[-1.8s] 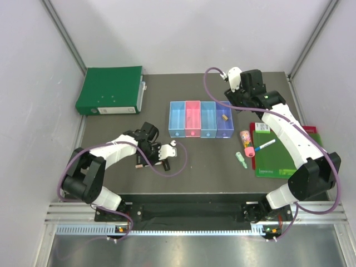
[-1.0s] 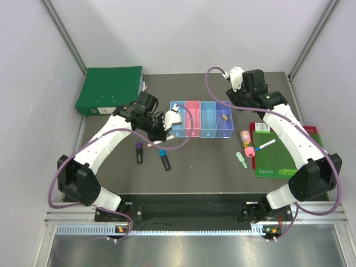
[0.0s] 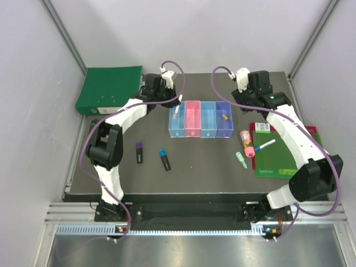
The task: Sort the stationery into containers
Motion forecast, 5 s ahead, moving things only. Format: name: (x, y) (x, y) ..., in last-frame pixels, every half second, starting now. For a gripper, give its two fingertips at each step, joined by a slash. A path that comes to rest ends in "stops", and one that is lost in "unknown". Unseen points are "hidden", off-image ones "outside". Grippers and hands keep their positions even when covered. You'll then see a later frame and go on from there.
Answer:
white pen with peach cap: (178, 106) (179, 117) (179, 120) stops
mint green highlighter: (241, 160) (241, 160) (241, 160) (241, 160) (241, 160) (241, 160) (240, 155) (237, 139) (234, 124) (223, 117) (224, 116)
robot's left gripper: (179, 103)/(179, 103) (178, 108)/(182, 109) (176, 109)/(183, 112) (162, 126)/(170, 137) (156, 128)/(165, 143) (154, 123)/(163, 138) stops
robot's right gripper: (243, 106)/(253, 100) (243, 106)/(252, 100) (243, 120)/(252, 114) (240, 148)/(248, 141) (238, 156)/(245, 149) (236, 160)/(242, 154) (238, 157)/(240, 155) (236, 151)/(238, 149) (228, 119)/(231, 116) (218, 113)/(221, 111) (221, 111)/(223, 109)

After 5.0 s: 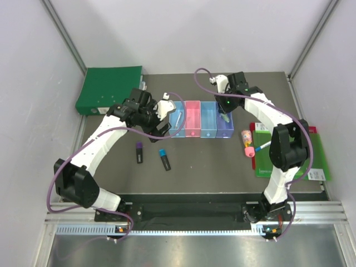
white pen with blue cap: (265, 145) (265, 145) (265, 145) hidden hidden hidden (265, 147) (266, 148) (267, 150) (271, 146) (264, 133)
robot's left gripper: (154, 122)/(163, 138) (154, 122)/(163, 138) (153, 121)/(161, 138) (150, 122)/(159, 139) (146, 121)/(155, 140) (146, 122)/(155, 140) (146, 121)/(155, 139) (147, 120)/(155, 138) (147, 120)/(155, 138) (148, 117)/(155, 135) (158, 105)/(161, 127)
robot's right gripper: (221, 111)/(223, 109) (221, 114)/(227, 110) (248, 128)/(256, 119) (264, 152)/(267, 136) (267, 154)/(268, 138) (266, 153)/(267, 138) (266, 151)/(267, 137) (267, 151)/(268, 145) (268, 149)/(268, 149) (273, 149)/(273, 149) (269, 130)/(270, 130)

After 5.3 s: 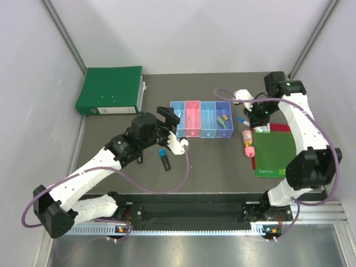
white pen with blue cap: (249, 125) (217, 123) (214, 127) (211, 130) (210, 132) (209, 130) hidden hidden (179, 118) (174, 114) (172, 115)
robot's left gripper: (173, 109)/(171, 129) (192, 109)/(185, 122) (202, 117)/(193, 126) (206, 119)/(198, 128) (203, 123)/(203, 124) (205, 121)/(205, 122) (186, 122)/(185, 124) (171, 118)/(173, 120) (176, 125)/(178, 126) (168, 120)/(170, 120) (171, 119)/(173, 119)
robot's right gripper: (251, 126)/(252, 126) (218, 125)/(218, 125) (213, 128)/(213, 128) (208, 132)/(208, 132) (209, 132)/(209, 131) (209, 137)/(210, 126) (229, 116)/(238, 98) (234, 124)/(244, 109) stops

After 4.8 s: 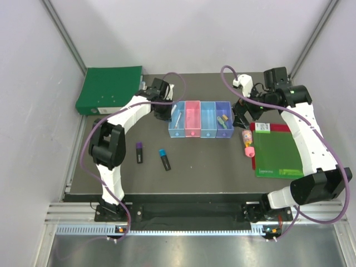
black highlighter with purple cap: (139, 153) (139, 153) (139, 153) (139, 153) (139, 153) (141, 153) (160, 138) (181, 123) (196, 114) (201, 119) (204, 122)
robot's left gripper: (169, 120)/(170, 121) (172, 119)/(175, 120) (171, 116)/(178, 118) (135, 135)/(152, 137) (135, 148)/(152, 150) (142, 149)/(144, 149) (149, 116)/(152, 117) (187, 102)/(191, 103) (200, 105)/(203, 105) (210, 112)/(213, 112) (207, 110)/(215, 111)
robot's right gripper: (234, 124)/(245, 110) (234, 124)/(245, 110) (234, 124)/(245, 110) (234, 124)/(246, 109) (236, 124)/(248, 109) (236, 124)/(248, 109) (236, 125)/(250, 112) (238, 121)/(253, 108) (240, 121)/(256, 108) (240, 123)/(256, 111) (241, 124)/(257, 111)

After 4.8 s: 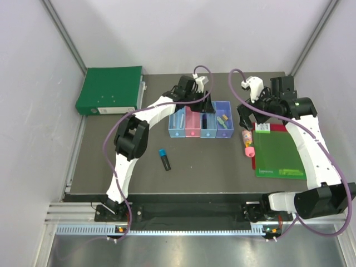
black highlighter with blue cap: (165, 160) (165, 160) (165, 160) (165, 160) (165, 161) (166, 161) (172, 154) (190, 131) (209, 109) (209, 110) (210, 118)
robot's left gripper: (207, 111)/(215, 112) (186, 113)/(197, 116) (159, 143)/(174, 149) (155, 154)/(171, 161) (157, 155)/(171, 163) (165, 158)/(168, 161) (169, 158)/(172, 161) (199, 117)/(202, 120) (210, 106)/(213, 109) (209, 104)/(213, 106) (208, 114)/(211, 116)
robot's right gripper: (241, 124)/(257, 111) (241, 124)/(257, 111) (243, 138)/(259, 127) (246, 147)/(262, 139) (246, 146)/(262, 139) (245, 142)/(262, 135) (245, 141)/(262, 135) (248, 141)/(266, 135) stops

